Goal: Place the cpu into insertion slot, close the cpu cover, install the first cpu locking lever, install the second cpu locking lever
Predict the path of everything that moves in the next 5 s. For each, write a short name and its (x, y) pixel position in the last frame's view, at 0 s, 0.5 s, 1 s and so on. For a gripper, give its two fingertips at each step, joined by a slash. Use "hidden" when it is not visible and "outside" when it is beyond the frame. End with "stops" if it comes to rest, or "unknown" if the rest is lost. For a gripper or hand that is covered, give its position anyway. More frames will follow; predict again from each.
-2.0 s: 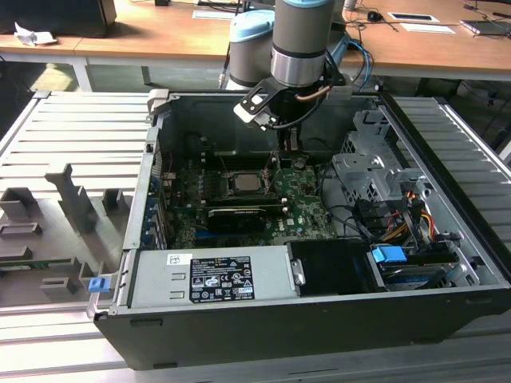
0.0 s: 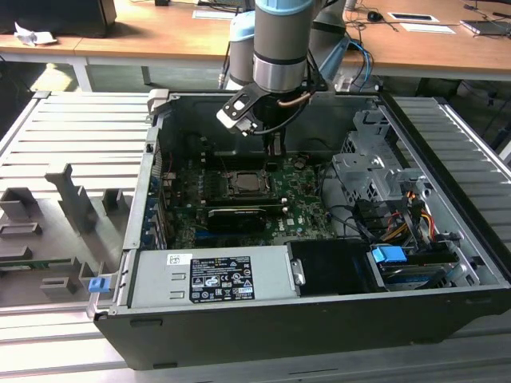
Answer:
gripper: (269, 173)/(269, 173) (259, 174)/(259, 174) (249, 174)/(249, 174) (244, 174)/(244, 174) (245, 170)/(245, 170) (245, 164)/(245, 164) (245, 159)/(245, 159) stops

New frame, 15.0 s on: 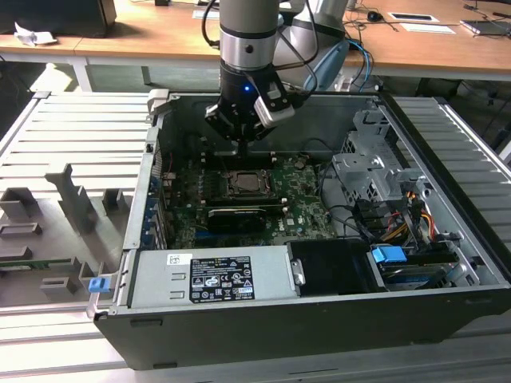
gripper: (242, 158)/(242, 158) (242, 158)/(242, 158) (242, 158)/(241, 158) (242, 158)/(241, 158) (241, 158)/(241, 158) (241, 158)/(241, 158) (241, 158)/(241, 158) (236, 158)/(235, 158) (228, 158)/(228, 158) (220, 159)/(220, 159) (215, 159)/(215, 159)

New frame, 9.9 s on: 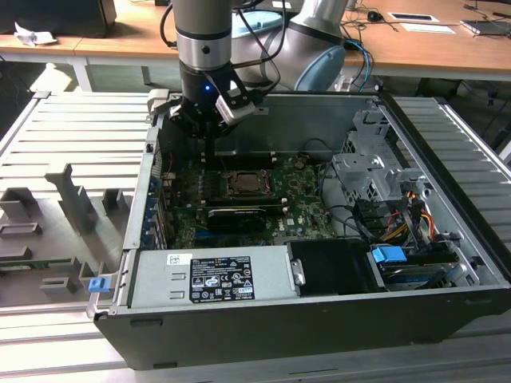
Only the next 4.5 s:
gripper: (209, 155)/(209, 155) (210, 154)/(210, 154) (212, 154)/(211, 154) (213, 154)/(213, 154) (214, 154)/(214, 154) (215, 154)/(215, 154) (217, 154)/(217, 154) stops

